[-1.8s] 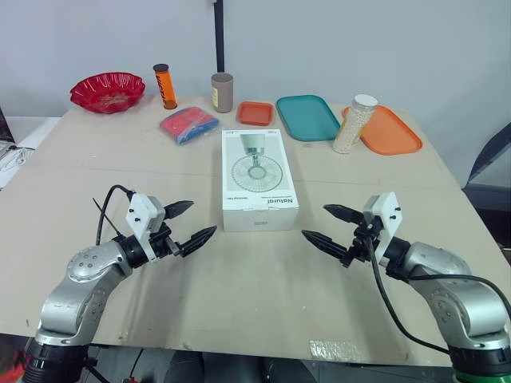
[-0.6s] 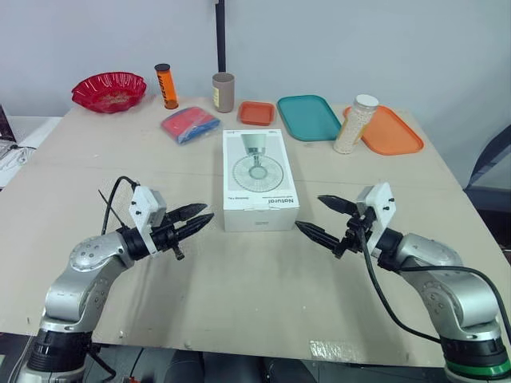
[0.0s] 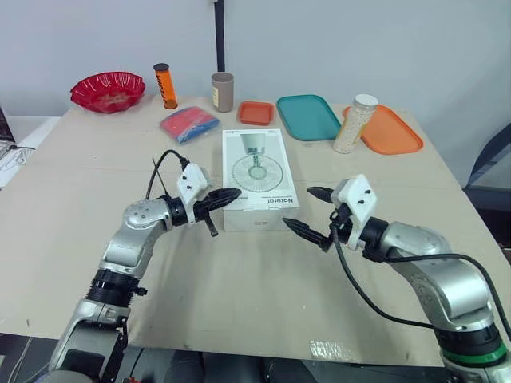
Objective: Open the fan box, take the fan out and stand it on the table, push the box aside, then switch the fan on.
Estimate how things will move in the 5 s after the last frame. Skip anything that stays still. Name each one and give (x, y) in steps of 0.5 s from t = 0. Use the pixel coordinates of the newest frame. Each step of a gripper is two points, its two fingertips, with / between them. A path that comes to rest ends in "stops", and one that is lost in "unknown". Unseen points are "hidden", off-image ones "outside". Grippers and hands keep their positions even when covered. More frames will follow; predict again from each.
white cardboard fan box: (258, 182) (259, 182) (260, 183) (260, 183) (260, 184) (259, 185) (260, 191) stops
right gripper: (307, 189)/(282, 218) (294, 184)/(272, 214) (281, 180)/(262, 211) (282, 190)/(264, 221) (287, 203)/(270, 234) (291, 217)/(275, 248) (304, 231)/(289, 262) (297, 227)/(279, 255) (287, 223)/(271, 248) (281, 212)/(267, 232) (274, 200)/(263, 216)

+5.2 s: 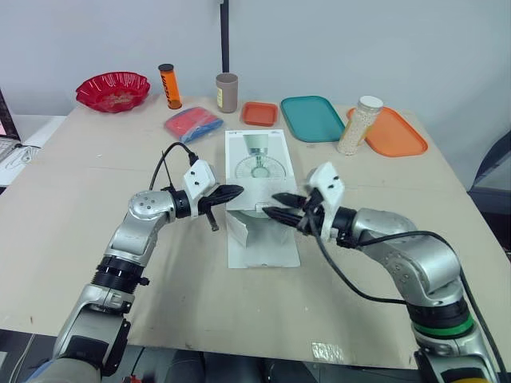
left gripper: (244, 188)/(244, 189) (245, 187)/(245, 188) (248, 187)/(248, 188) (247, 186)/(247, 188) (247, 186)/(247, 188) (246, 185)/(246, 187) (250, 185)/(250, 187) (241, 194)/(241, 196) (228, 204)/(228, 207) (220, 209)/(220, 211) (224, 203)/(224, 205)
right gripper: (271, 195)/(262, 209) (279, 231)/(279, 233) (305, 215)/(305, 217) (301, 217)/(301, 219) (298, 219)/(298, 221) (287, 197)/(287, 199) (289, 188)/(289, 189) stops

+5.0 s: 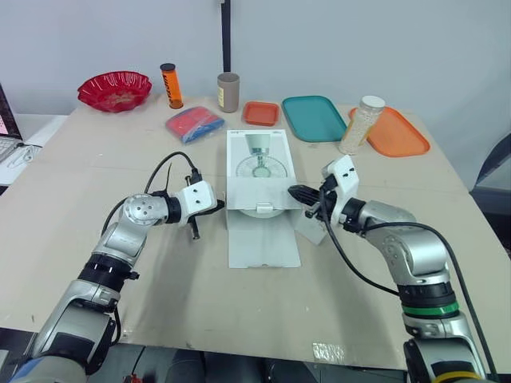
left gripper: (224, 203)/(224, 205) (224, 203)/(224, 205) (222, 214)/(222, 216) (220, 225)/(220, 226) (217, 219)/(217, 221) (216, 213)/(216, 214) (218, 212)/(218, 214) (221, 210)/(221, 212) stops
right gripper: (287, 188)/(287, 190) (291, 191)/(291, 192) (290, 191)/(290, 193) (288, 192)/(288, 194) (302, 203)/(302, 205) (309, 225)/(309, 227) (308, 248)/(308, 251) (308, 261)/(308, 263) (290, 255)/(290, 257) (292, 250)/(292, 252) (291, 242)/(291, 245)

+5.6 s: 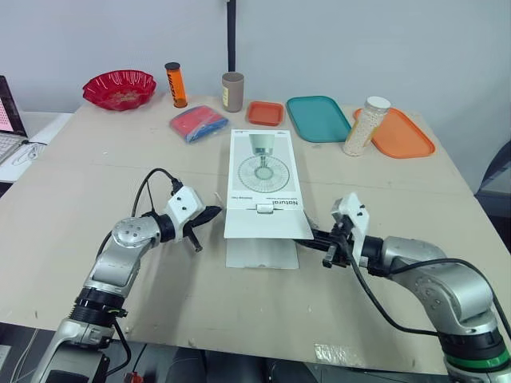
white cardboard fan box: (264, 194) (263, 194) (262, 194) (259, 194) (259, 194) (259, 194) (259, 194) (259, 194) (259, 194) (253, 191) (250, 191)
mint green desk fan: hidden (262, 189) (261, 189) (259, 189) (259, 189) (259, 189) (259, 189) (259, 189) (259, 189) (253, 186) (250, 185)
left gripper: (222, 207)/(222, 209) (220, 212)/(220, 214) (224, 220)/(224, 222) (232, 240)/(236, 246) (237, 237)/(254, 245) (247, 226)/(258, 228) (248, 220)/(257, 224) (241, 219)/(257, 230) (234, 218)/(258, 235) (228, 210)/(254, 227) (216, 220)/(240, 230)
right gripper: (289, 233)/(289, 236) (284, 201)/(284, 203) (284, 192)/(284, 194) (277, 187)/(277, 190) (276, 187)/(276, 190) (277, 185)/(277, 187) (277, 183)/(277, 185) (276, 183)/(276, 184) (275, 182)/(275, 184) (275, 180)/(275, 182) (269, 181)/(269, 183)

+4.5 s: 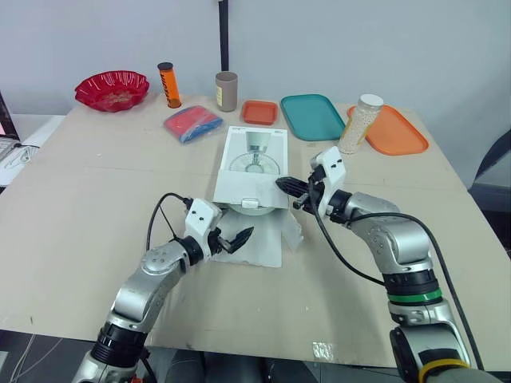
left gripper: (228, 210)/(254, 227) (216, 220)/(240, 230) (242, 222)/(248, 223) (244, 213)/(249, 213) (247, 205)/(250, 204) (248, 203)/(251, 201) (248, 202)/(251, 201) (248, 201)/(251, 200) (247, 202)/(249, 201) (245, 207)/(247, 205) (242, 213)/(245, 211)

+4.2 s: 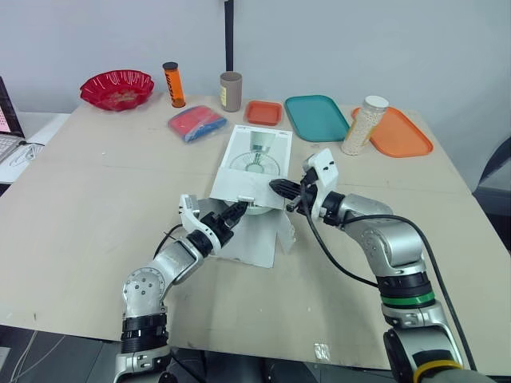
white cardboard fan box: (251, 191) (250, 193) (249, 195) (248, 197) (245, 199) stops
mint green desk fan: (250, 185) (249, 189) (248, 194) (247, 198) (245, 205) (244, 210) (244, 214) (243, 220) (241, 229) (240, 237) (240, 239)
left gripper: (246, 203)/(248, 202) (244, 209)/(246, 208) (241, 215)/(244, 213) (239, 221)/(241, 220) (234, 232)/(236, 231) (233, 233)/(236, 232) (234, 233)/(236, 231) (232, 236)/(235, 234) (229, 246)/(232, 244) (225, 255)/(229, 252) (223, 256)/(226, 254)
right gripper: (269, 182)/(269, 184) (268, 184)/(268, 186) (266, 185)/(266, 187) (265, 187)/(265, 189) (264, 187)/(264, 190) (262, 188)/(262, 190) stops

